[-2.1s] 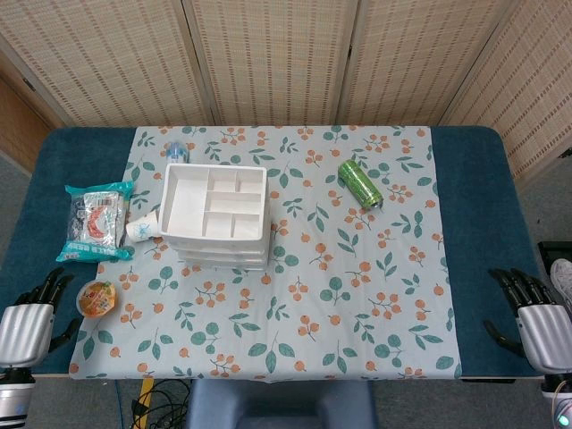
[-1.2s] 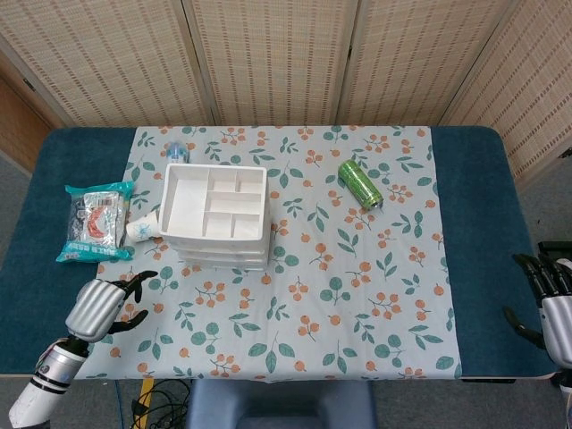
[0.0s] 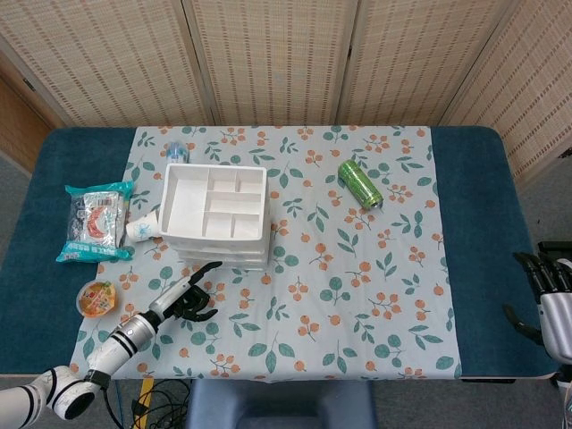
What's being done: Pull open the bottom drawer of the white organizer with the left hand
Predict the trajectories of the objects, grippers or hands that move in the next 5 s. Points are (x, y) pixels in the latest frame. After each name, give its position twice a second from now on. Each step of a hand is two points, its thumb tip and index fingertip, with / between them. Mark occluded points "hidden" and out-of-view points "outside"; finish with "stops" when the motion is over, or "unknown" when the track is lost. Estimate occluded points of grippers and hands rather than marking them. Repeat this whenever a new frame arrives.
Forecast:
clear plastic drawer: (224, 242) (224, 242) (224, 242) (224, 242) (224, 242) (225, 243) (226, 247) (226, 251) (226, 255) stops
left robot hand: (217, 310)/(223, 263) (222, 305)/(224, 258) (227, 301)/(227, 257) (233, 300)/(232, 258) (235, 298)/(234, 259) (237, 299)/(236, 261) (237, 308)/(238, 268) (236, 316)/(239, 276) (233, 321)/(239, 284) (230, 324)/(239, 290) (224, 330)/(234, 290)
right robot hand: (504, 305)/(513, 254) (508, 307)/(518, 255) (512, 308)/(523, 256) (515, 309)/(527, 258) stops

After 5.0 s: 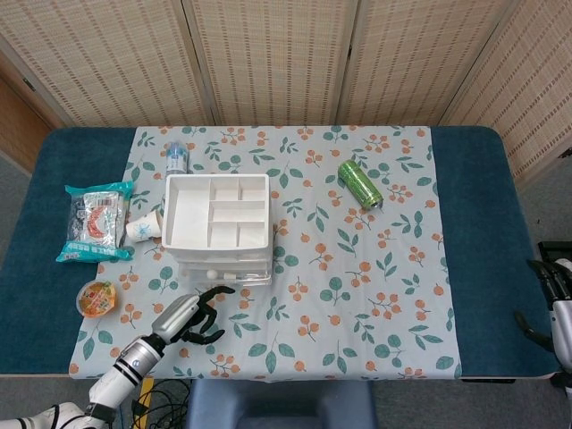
clear plastic drawer: (226, 257) (226, 257) (226, 260) (228, 269) (229, 282) (228, 287) stops
small white cylinder: (230, 276) (230, 276) (230, 279) (231, 290) (232, 303) (232, 307) stops
small white ball: (212, 274) (212, 274) (213, 276) (211, 287) (206, 303) hidden hidden hidden hidden hidden hidden
white ring with dark centre: hidden hidden hidden (195, 273) (196, 285) (196, 289) (195, 289) hidden hidden hidden hidden
left robot hand: (224, 331)/(235, 291) (213, 324)/(226, 278) (209, 321)/(225, 280) (210, 330)/(228, 296) (209, 343)/(230, 310) (207, 347)/(230, 311) (208, 341)/(232, 303) (211, 305)/(224, 290) (223, 302)/(243, 290) (227, 305)/(245, 295) (228, 306)/(246, 297)

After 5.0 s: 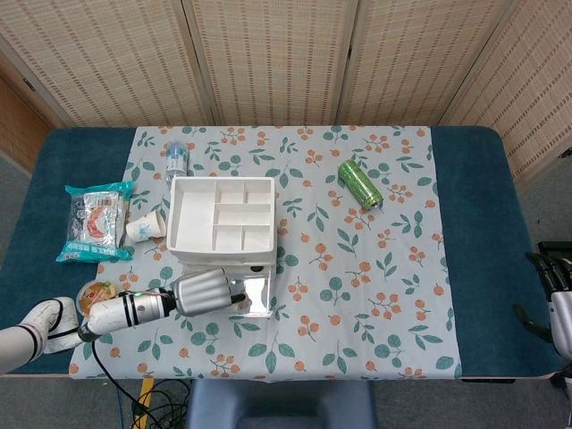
left robot hand: (228, 306)/(246, 297) (230, 306)/(248, 297) (231, 308)/(253, 300) (232, 310)/(256, 305) (233, 311)/(256, 310) (234, 311)/(256, 311) (234, 311)/(255, 311) (235, 312)/(255, 312) (236, 311)/(254, 311) (235, 308)/(253, 308) (230, 295)/(248, 295)
right robot hand: (514, 304)/(525, 253) (516, 305)/(528, 254) (520, 305)/(533, 255) (522, 306)/(535, 256) (523, 307)/(536, 256) (524, 306)/(538, 256) stops

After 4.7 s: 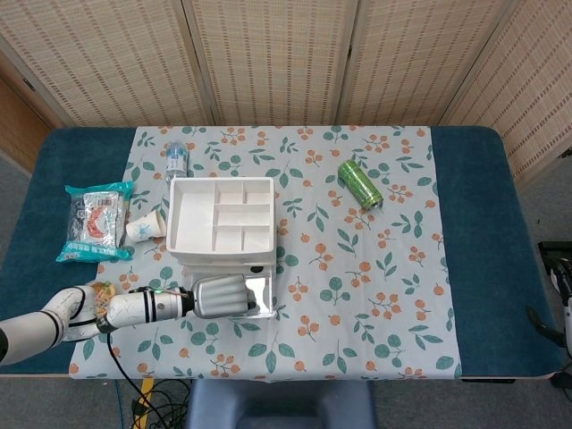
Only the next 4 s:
small white cylinder: hidden hidden hidden (173, 261) hidden hidden hidden (174, 301) (174, 301)
left robot hand: (235, 306)/(253, 306) (227, 289)/(244, 288) (200, 281)/(216, 280) (172, 273)/(187, 271) (151, 272)/(165, 268) (147, 283)/(162, 277) (155, 295)/(173, 281) (149, 299)/(172, 274) (131, 295)/(156, 262)
right robot hand: (526, 307)/(544, 258) (525, 307)/(542, 257) (523, 306)/(538, 256) (520, 305)/(534, 254) (518, 305)/(531, 254) (516, 305)/(529, 255) (518, 306)/(532, 256) (521, 307)/(535, 256) (523, 307)/(538, 256)

